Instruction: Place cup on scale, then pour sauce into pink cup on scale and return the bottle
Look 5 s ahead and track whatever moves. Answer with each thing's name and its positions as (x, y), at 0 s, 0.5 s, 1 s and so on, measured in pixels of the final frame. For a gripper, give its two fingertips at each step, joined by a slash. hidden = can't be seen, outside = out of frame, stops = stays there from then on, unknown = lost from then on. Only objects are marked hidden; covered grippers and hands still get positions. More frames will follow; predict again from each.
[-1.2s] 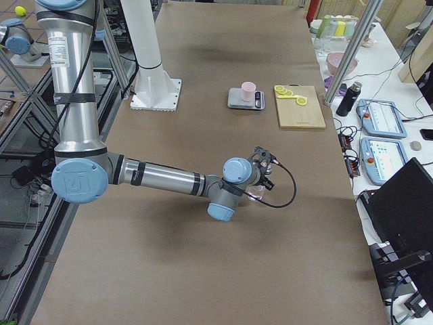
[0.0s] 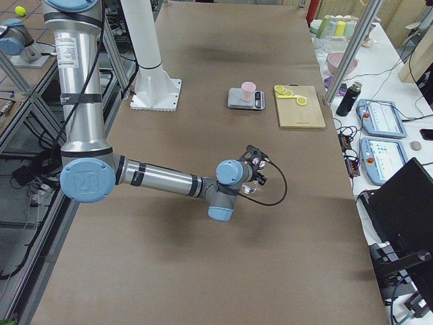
robot's right gripper: (251, 169)/(263, 177) (250, 171)/(261, 179) (250, 172)/(261, 181) (250, 174)/(261, 182) (251, 173)/(262, 182) (251, 173)/(262, 182) (250, 174)/(261, 183) (250, 175)/(261, 184) (249, 176)/(260, 185) (247, 176)/(259, 186) (243, 176)/(257, 188)

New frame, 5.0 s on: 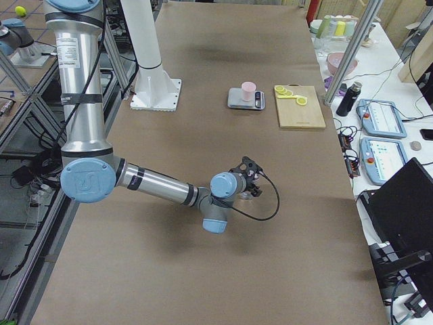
robot's right gripper: (243, 176)/(257, 188) (238, 177)/(253, 190) (230, 181)/(245, 195) (227, 188)/(242, 205) (238, 197)/(248, 218) (250, 209)/(254, 233) (255, 223)/(252, 248) (256, 229)/(252, 255) (259, 214)/(256, 239) (252, 216)/(254, 241) (246, 223)/(247, 249)

